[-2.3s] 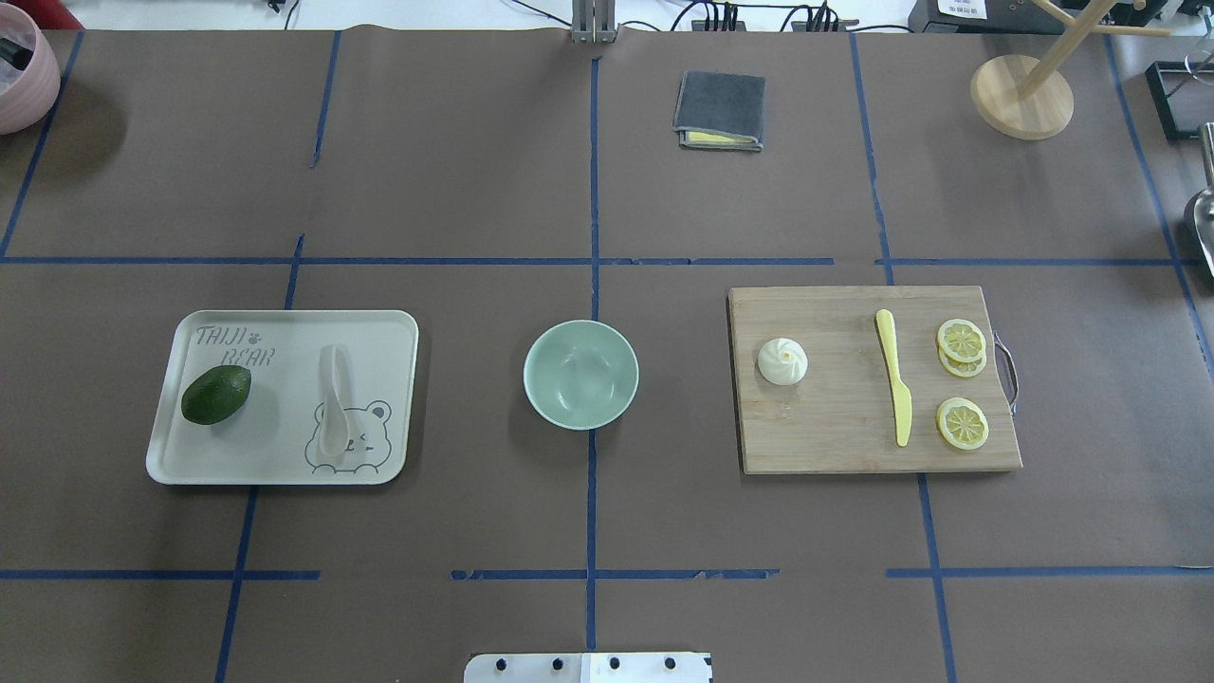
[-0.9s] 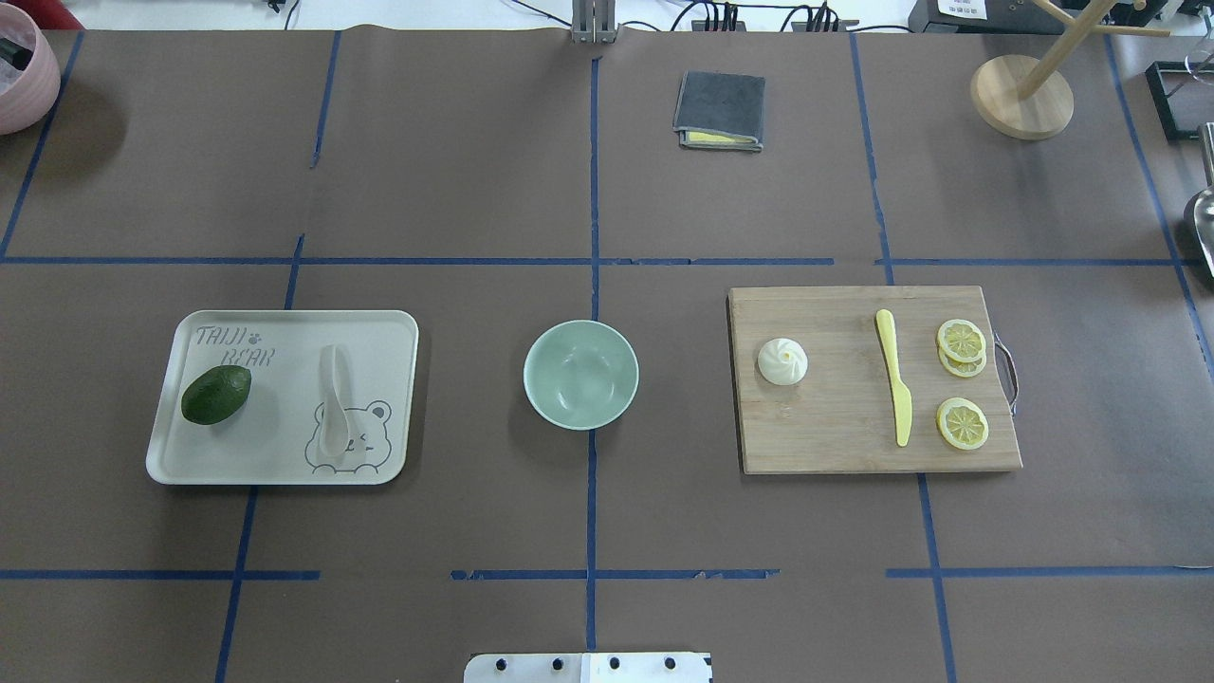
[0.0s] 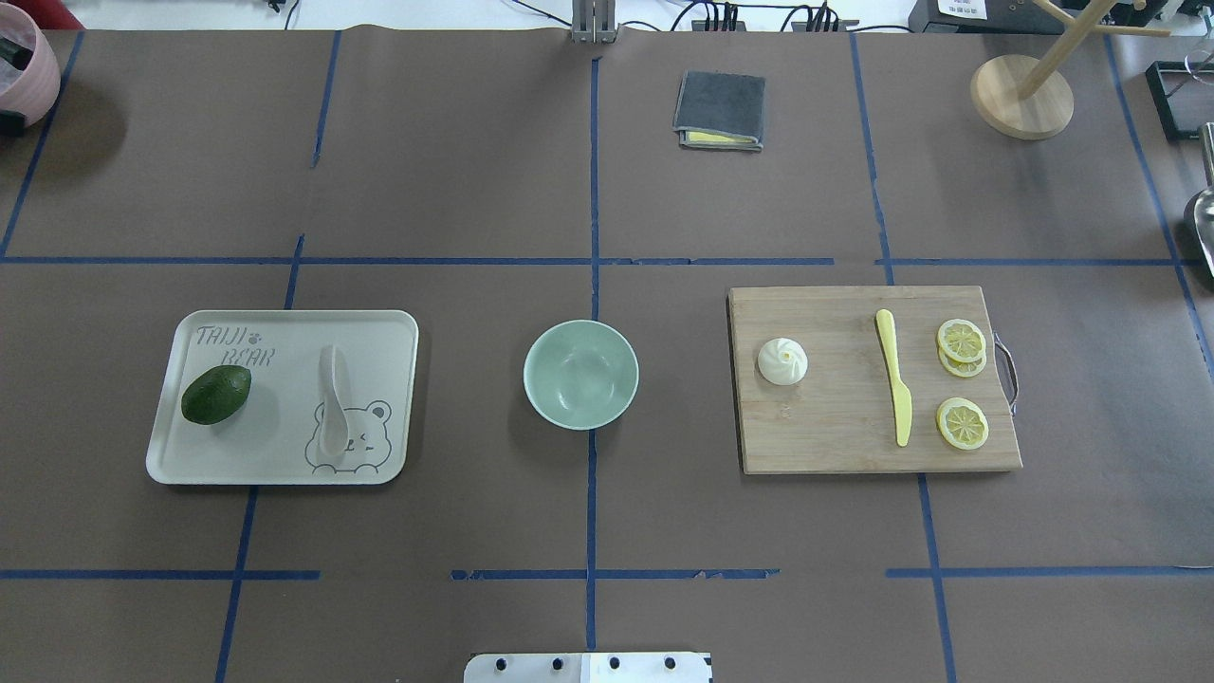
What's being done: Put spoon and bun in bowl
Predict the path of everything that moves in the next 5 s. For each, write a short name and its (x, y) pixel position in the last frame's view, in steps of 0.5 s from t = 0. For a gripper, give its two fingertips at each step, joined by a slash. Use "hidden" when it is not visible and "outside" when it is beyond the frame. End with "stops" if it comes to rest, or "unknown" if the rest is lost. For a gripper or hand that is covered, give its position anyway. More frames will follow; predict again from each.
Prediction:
white ceramic spoon: (334, 402) (334, 402) (334, 402) (334, 402) (335, 402) (361, 390) (423, 367) (496, 365) (569, 363) stops
robot's left gripper: (15, 102)/(73, 142) (192, 230)/(258, 243) (282, 344)/(342, 332) (316, 382)/(358, 371) (328, 385)/(356, 377) (347, 377)/(357, 374) (431, 332)/(441, 326) (513, 307)/(523, 300) (529, 351)/(550, 338) (468, 338)/(539, 322) (266, 185)/(342, 208)
robot's right gripper: outside outside outside outside outside outside outside outside outside (1210, 168)/outside (1083, 160)/(1142, 145)

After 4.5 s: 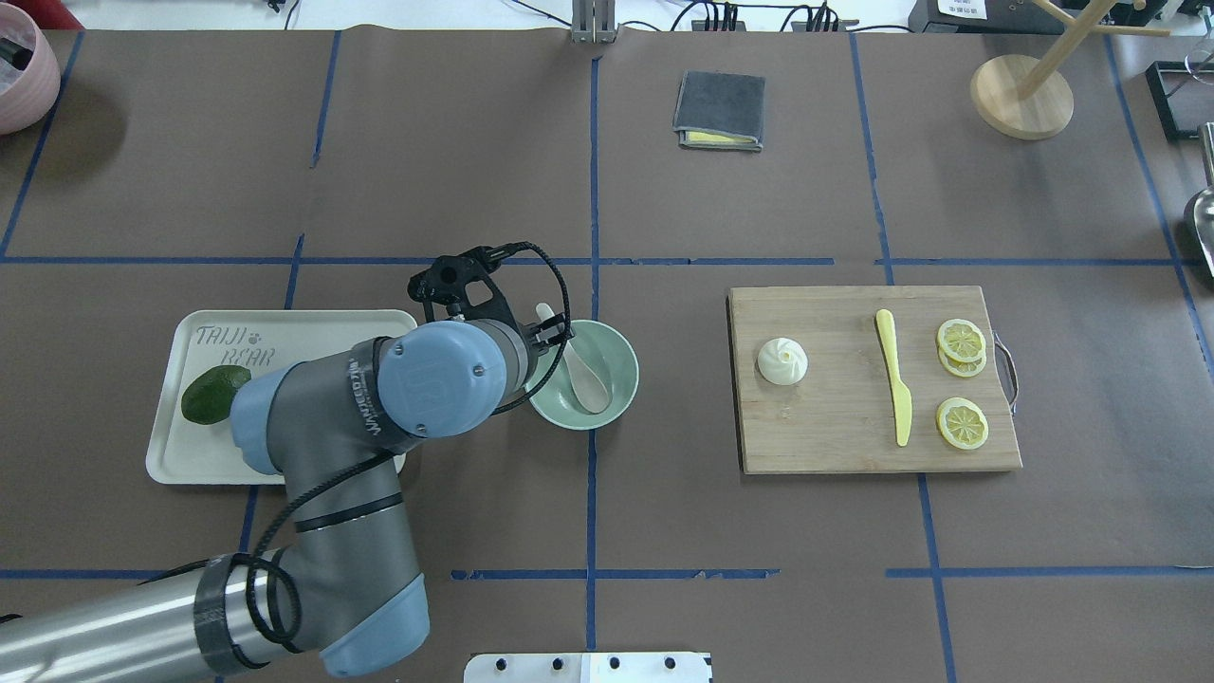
white steamed bun: (782, 360) (782, 360) (782, 360) (782, 360) (782, 360) (782, 360) (782, 360) (782, 360) (782, 360) (716, 351) (637, 357)
robot's left gripper: (475, 343)/(543, 326) (285, 196)/(361, 217) outside/(14, 146) outside outside outside outside outside outside stops
robot's right gripper: (1212, 169)/outside (1095, 161)/(1154, 145) (912, 167)/(979, 164) (814, 280)/(890, 271) (776, 362)/(843, 350) (755, 365)/(809, 354) (758, 359)/(811, 349) (760, 360)/(810, 350) (767, 357)/(792, 353) (745, 343)/(750, 342) (643, 336)/(647, 336)

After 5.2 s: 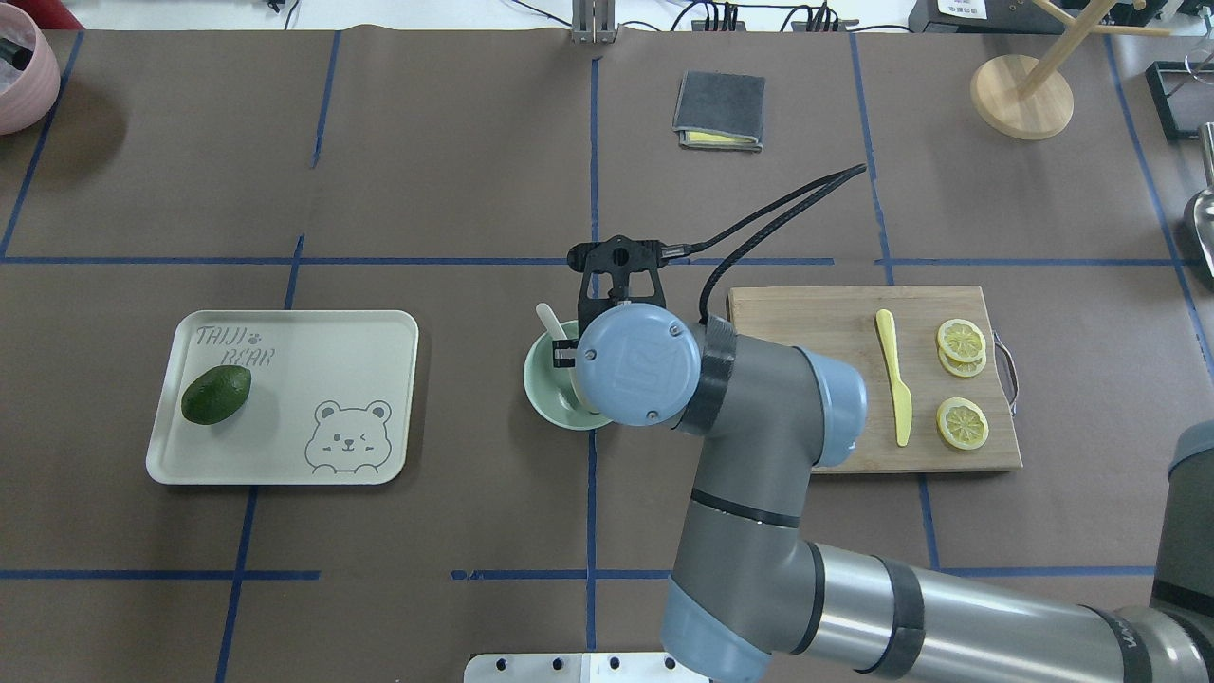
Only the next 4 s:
robot's right gripper: (613, 347)/(617, 347) (597, 369)/(606, 369) (582, 333)/(649, 324) (794, 192)/(864, 164) (1098, 178)/(1166, 148) outside outside outside outside

